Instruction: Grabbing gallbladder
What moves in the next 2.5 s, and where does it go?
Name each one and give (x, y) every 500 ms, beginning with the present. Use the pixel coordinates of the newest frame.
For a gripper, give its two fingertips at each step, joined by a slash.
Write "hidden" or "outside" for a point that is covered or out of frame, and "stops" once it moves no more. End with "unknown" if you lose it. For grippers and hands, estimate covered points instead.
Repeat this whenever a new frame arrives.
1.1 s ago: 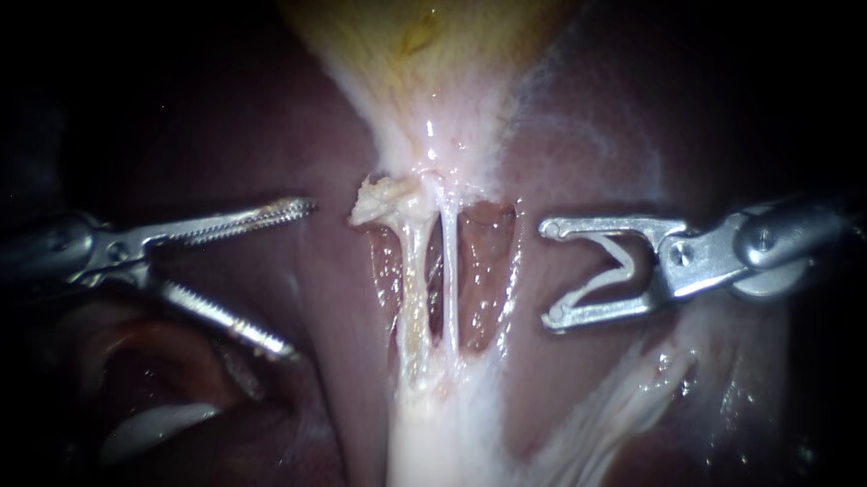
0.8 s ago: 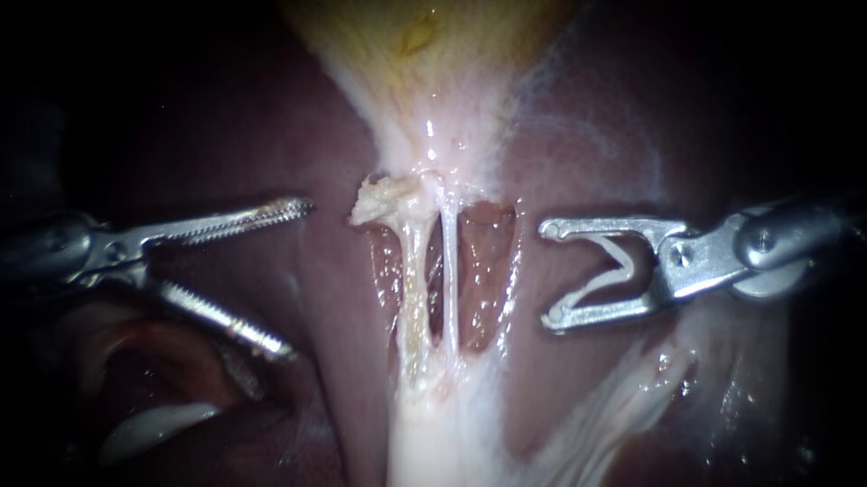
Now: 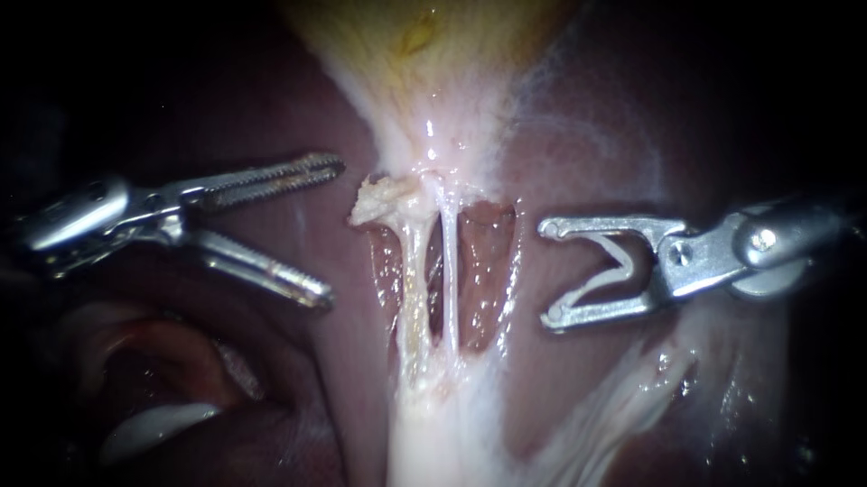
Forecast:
left gripper: (341, 165)/(331, 300) (381, 164)/(374, 285) (396, 168)/(397, 253) (396, 193)/(397, 208) (386, 196)/(387, 211) (347, 176)/(345, 192)

